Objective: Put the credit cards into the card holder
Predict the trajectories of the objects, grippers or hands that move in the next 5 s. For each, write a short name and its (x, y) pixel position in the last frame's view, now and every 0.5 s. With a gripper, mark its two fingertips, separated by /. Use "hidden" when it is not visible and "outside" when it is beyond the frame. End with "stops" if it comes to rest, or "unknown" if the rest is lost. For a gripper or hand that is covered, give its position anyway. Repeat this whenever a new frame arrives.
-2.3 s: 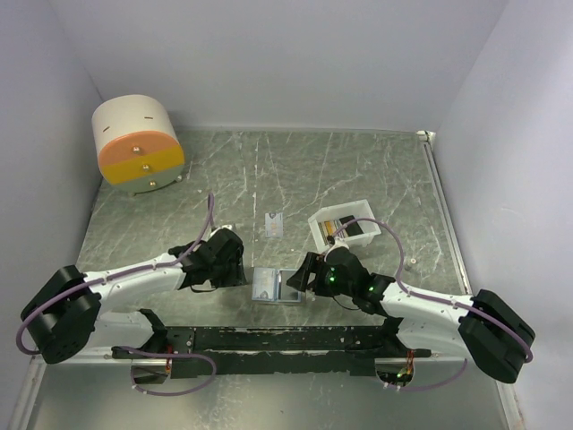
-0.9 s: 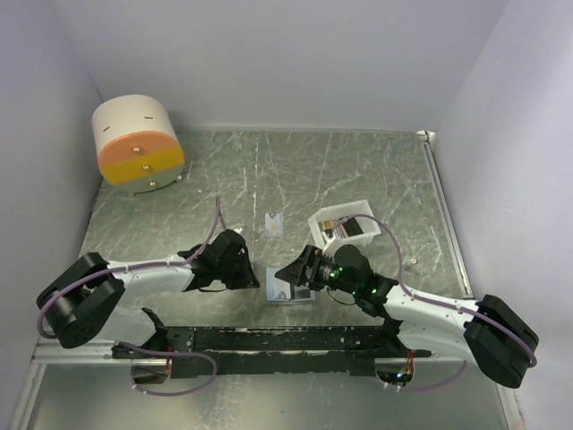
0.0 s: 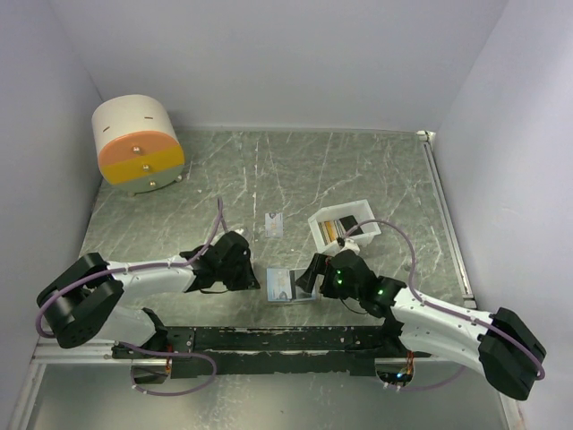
grey card holder wallet: (291, 285) (286, 285) (282, 285) (284, 284) (284, 285) (284, 286) (284, 287) (282, 288) (280, 289) stops
robot's left gripper: (258, 286)/(258, 286) (257, 287)/(257, 287) (257, 287)/(257, 287) (265, 287)/(265, 287) (264, 286)/(266, 286) (265, 286)/(265, 286) (264, 286)/(268, 285) (267, 286)/(271, 285) (268, 286)/(274, 285) (265, 283)/(268, 283) (256, 282)/(258, 282)
robot's right gripper: (297, 282)/(320, 287) (293, 283)/(312, 289) (286, 279)/(301, 284) (276, 278)/(290, 281) (285, 279)/(292, 279) (277, 285)/(287, 285) (285, 284)/(290, 284) (279, 285)/(285, 284) stops

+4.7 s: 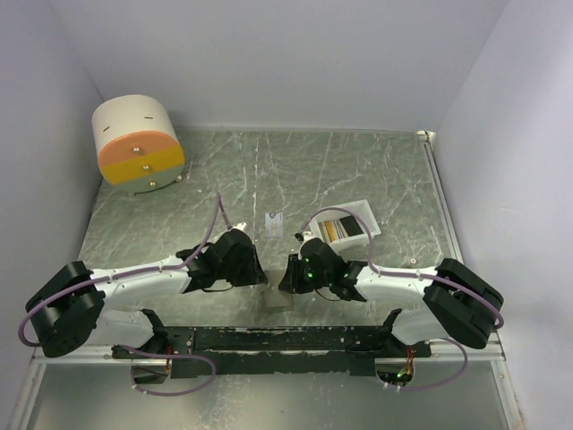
robot's left gripper: (260, 280)/(266, 279) (254, 284)/(258, 284) (257, 285)/(261, 284) (260, 285)/(262, 285) (261, 285)/(263, 285) (260, 285)/(262, 285) (260, 286)/(261, 286) stops
robot's right gripper: (279, 287)/(284, 287) (276, 288)/(280, 287) (272, 289)/(277, 287) (274, 289)/(279, 288) (272, 288)/(278, 288) (267, 287)/(272, 286) (266, 285)/(272, 285) (270, 284)/(273, 284) (267, 283)/(271, 284) stops

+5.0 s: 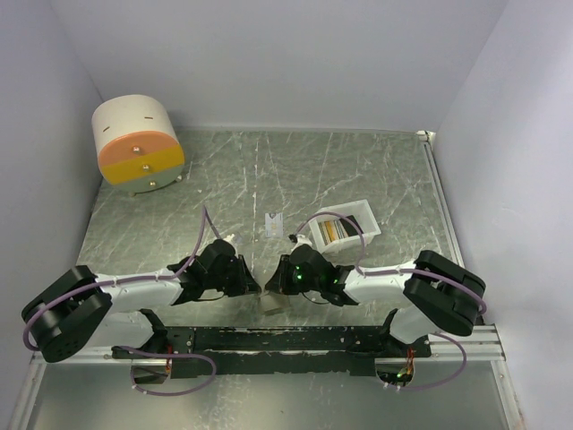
robot's left gripper: (258, 290)/(260, 290) (253, 287)/(260, 285) (257, 285)/(260, 284) (257, 285)/(260, 284) (257, 285)/(260, 284) (258, 284)/(259, 283) (269, 290)/(269, 290) (270, 291)/(270, 291) (272, 291)/(272, 291) (265, 285)/(265, 285) (249, 253)/(274, 251)
robot's right gripper: (266, 287)/(268, 287) (269, 287)/(270, 287) (269, 286)/(270, 286) (271, 287)/(272, 286) (273, 288)/(274, 287) (273, 288)/(274, 288) (274, 288)/(275, 288) (274, 289)/(275, 288) (276, 289)/(277, 289) (275, 282)/(285, 281) (274, 257)/(302, 251)

